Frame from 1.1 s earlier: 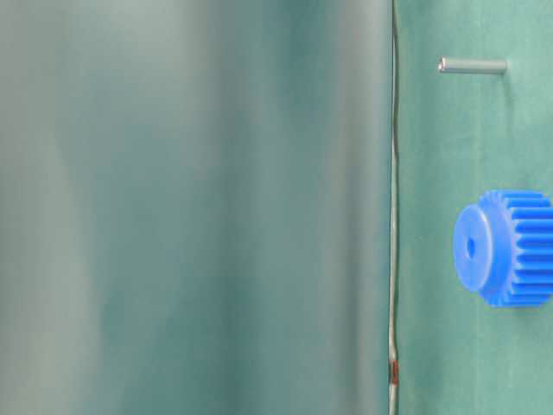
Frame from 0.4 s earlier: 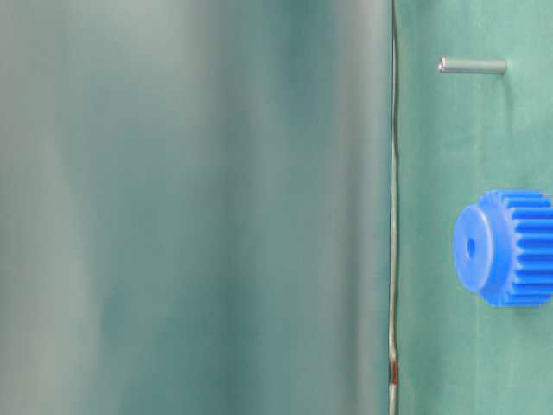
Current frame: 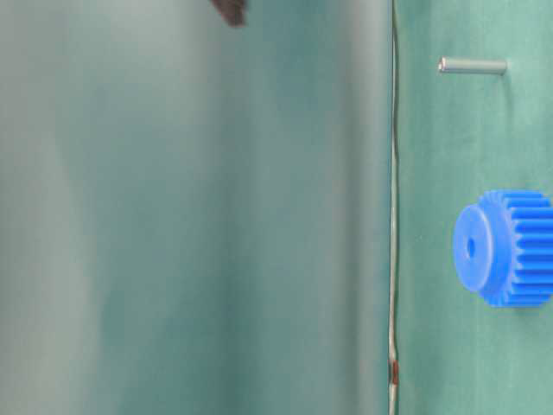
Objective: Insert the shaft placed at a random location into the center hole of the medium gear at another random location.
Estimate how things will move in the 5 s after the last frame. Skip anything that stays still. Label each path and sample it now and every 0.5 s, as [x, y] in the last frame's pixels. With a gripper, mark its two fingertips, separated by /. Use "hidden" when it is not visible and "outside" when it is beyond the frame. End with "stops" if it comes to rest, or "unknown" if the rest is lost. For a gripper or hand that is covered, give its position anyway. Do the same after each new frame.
silver metal shaft: [473, 66] [473, 66] [473, 66] [470, 66] [443, 71] [381, 79] [380, 143] [387, 222] [418, 231] [429, 235] [418, 238]
black robot gripper: [239, 24]/[233, 17] [372, 65]/[354, 61] [425, 76]/[412, 71] [446, 78]/[441, 73] [417, 83]/[413, 77] [355, 91]/[352, 85] [353, 156]/[350, 149] [358, 237]/[355, 229] [387, 246]/[384, 239] [399, 250]/[396, 242] [387, 253]/[384, 245]

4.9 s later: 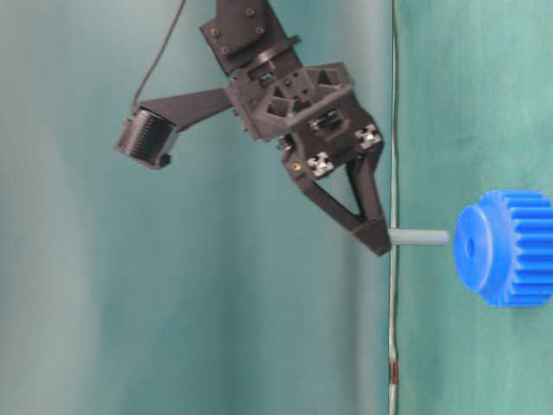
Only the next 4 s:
silver metal shaft: [415, 237] [431, 242] [447, 247] [471, 249] [493, 248] stops
black robot gripper: [384, 252]/[381, 244] [400, 257]/[397, 249] [417, 262]/[413, 254] [442, 263]/[438, 256] [467, 264]/[461, 254] [476, 273]/[453, 248] [387, 279]/[369, 246] [284, 245]/[276, 219] [232, 184]/[237, 176]

